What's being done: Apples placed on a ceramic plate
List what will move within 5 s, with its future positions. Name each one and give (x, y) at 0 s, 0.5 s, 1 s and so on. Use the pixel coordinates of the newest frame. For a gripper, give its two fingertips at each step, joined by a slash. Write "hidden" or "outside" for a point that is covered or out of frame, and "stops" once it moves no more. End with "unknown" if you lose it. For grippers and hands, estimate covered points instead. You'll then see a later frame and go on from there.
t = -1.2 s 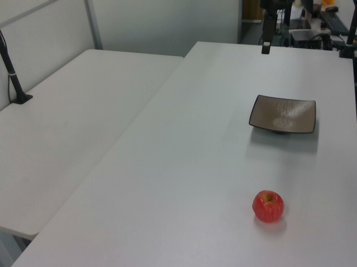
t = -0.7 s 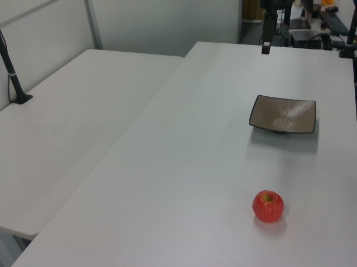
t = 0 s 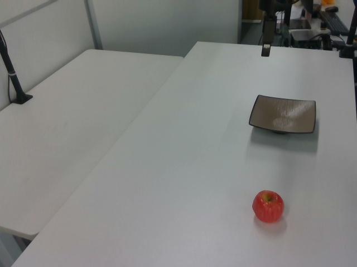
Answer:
red apple: (268, 206) (268, 206) (268, 206) (268, 206) (268, 206) (268, 207) (269, 208) (267, 207) (262, 170) (268, 112) (275, 74)
gripper: (266, 46)/(265, 56) (264, 56)/(266, 68) (270, 89)/(275, 105) (269, 138)/(276, 157) (269, 174)/(278, 196) (267, 188)/(277, 211) (267, 201)/(279, 225) (265, 202)/(275, 221) (259, 176)/(267, 193) (271, 107)/(274, 121) (277, 74)/(279, 85)

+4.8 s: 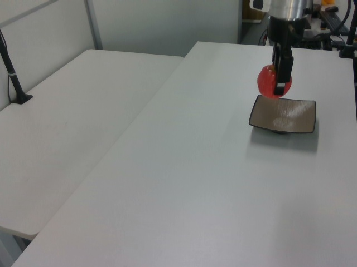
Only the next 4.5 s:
red apple: (274, 82) (275, 62) (278, 71) (280, 98) (281, 112) stops
gripper: (276, 83)/(278, 95) (273, 58)/(276, 67) (282, 66)/(284, 74) (282, 101)/(284, 111) (282, 111)/(284, 121) (281, 106)/(283, 119) (270, 76)/(267, 90) (270, 36)/(263, 48) (272, 30)/(265, 39) (270, 29)/(266, 37)

